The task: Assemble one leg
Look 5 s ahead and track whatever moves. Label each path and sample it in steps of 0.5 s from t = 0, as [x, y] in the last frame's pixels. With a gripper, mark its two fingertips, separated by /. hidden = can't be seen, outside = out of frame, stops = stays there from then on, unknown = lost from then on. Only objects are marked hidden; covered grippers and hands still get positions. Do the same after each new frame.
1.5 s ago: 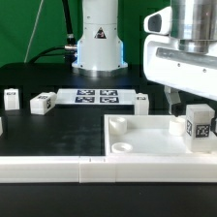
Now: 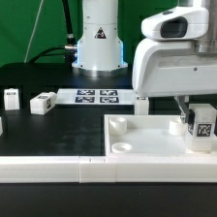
white table leg with tags: [201, 129] [199, 129] [198, 130] [200, 130] [201, 130] [200, 130] [200, 130] [200, 130] [200, 130] [197, 130] [197, 130]
gripper: [189, 123]/[215, 121] [189, 122]/[210, 124] [190, 122]/[208, 127] [195, 120]/[205, 127] [199, 120]/[203, 127] [193, 118]/[213, 132] [188, 119]/outside [186, 121]/outside [187, 122]/outside [189, 123]/[210, 123] [187, 122]/[206, 125]

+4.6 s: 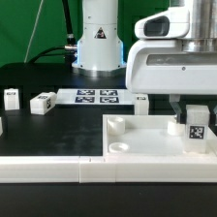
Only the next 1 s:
gripper: [186, 123]/[208, 124] [188, 121]/[206, 126] [190, 120]/[200, 126]

